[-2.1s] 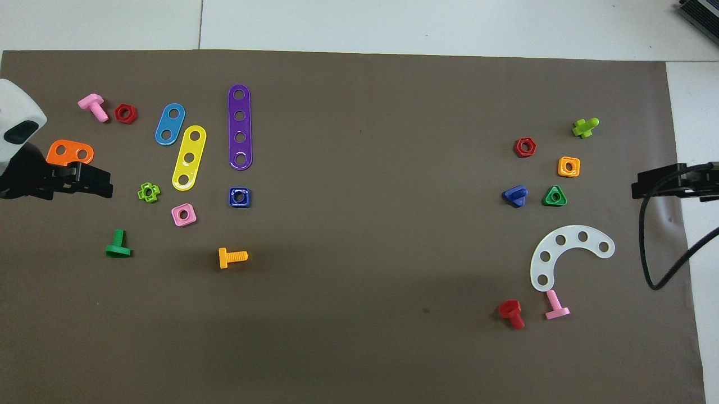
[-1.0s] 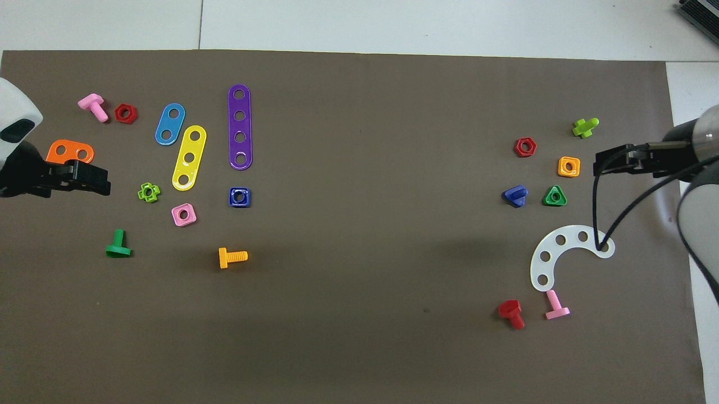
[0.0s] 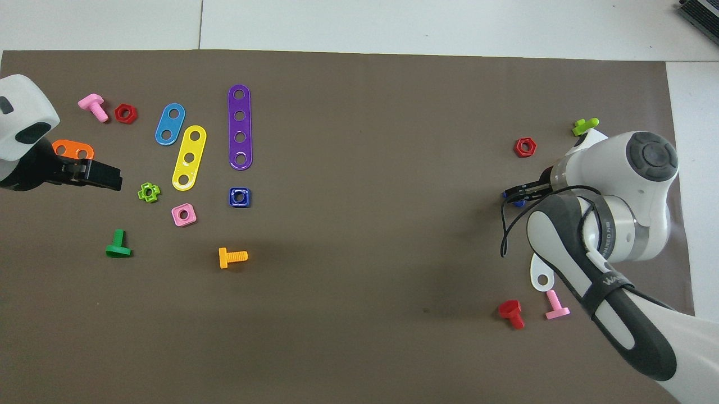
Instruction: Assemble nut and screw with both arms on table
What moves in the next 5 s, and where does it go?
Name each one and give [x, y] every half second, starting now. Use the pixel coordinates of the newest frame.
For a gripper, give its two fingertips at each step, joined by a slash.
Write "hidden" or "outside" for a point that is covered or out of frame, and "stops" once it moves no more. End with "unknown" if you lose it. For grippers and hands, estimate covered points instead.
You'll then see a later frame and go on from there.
blue triangular-head screw: [516, 195] [516, 195] [516, 195] [516, 193] [512, 174] hidden hidden hidden hidden [343, 214] [343, 214]
robot's left gripper: [114, 182]/[59, 177] [115, 184]/[59, 180] [116, 188]/[61, 183] [116, 188]/[62, 184] [131, 189]/[80, 183] [195, 182]/[148, 176] [214, 186]/[171, 182] [247, 193]/[209, 193] [254, 197]/[220, 197] [255, 196]/[224, 197] [252, 197]/[227, 197]
robot's right gripper: [544, 190]/[511, 196] [532, 189]/[507, 193] [528, 191]/[509, 195] [523, 189]/[515, 191] [500, 165]/[491, 166] [397, 183]/[388, 182] [358, 202]/[349, 201] [345, 211]/[337, 210] [350, 212]/[337, 211] [396, 186]/[354, 176] [570, 154]/[517, 141]

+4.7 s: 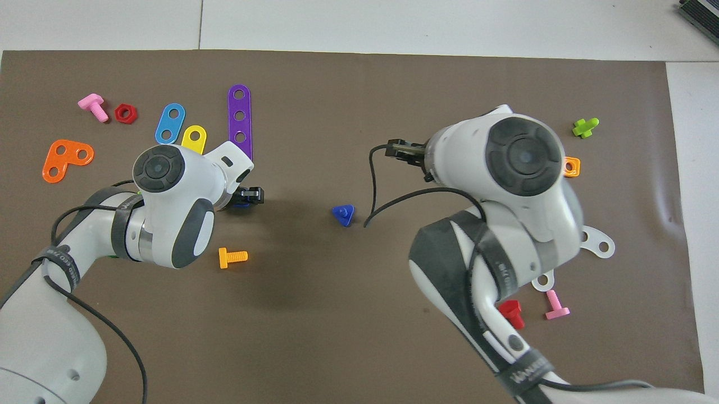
blue square nut: [239, 198] [239, 198] [238, 194] [257, 189] [291, 191] hidden hidden hidden hidden hidden hidden
robot's left gripper: [254, 197]/[225, 197] [250, 197]/[227, 197] [246, 194]/[227, 194] [258, 183]/[238, 183] [311, 194]/[291, 195] [338, 199]/[318, 200] [344, 205]/[324, 207] [346, 203]/[326, 206] stops
robot's right gripper: [442, 167]/[396, 155] [627, 167]/[570, 154] [695, 194]/[635, 181] [696, 196]/[635, 186] [693, 195]/[631, 186] [693, 195]/[631, 186] [693, 195]/[632, 187] [694, 195]/[633, 187] stops

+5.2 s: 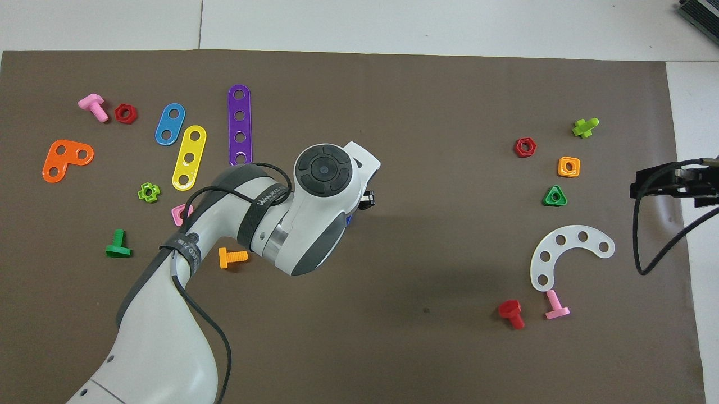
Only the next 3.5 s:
robot's left gripper: [350, 205]/[330, 208] [351, 206]/[331, 208] [350, 208]/[331, 211] [348, 213]/[329, 216] [359, 207]/[322, 212] [335, 174]/[293, 183] [198, 146]/[147, 151] [102, 171]/[43, 171]

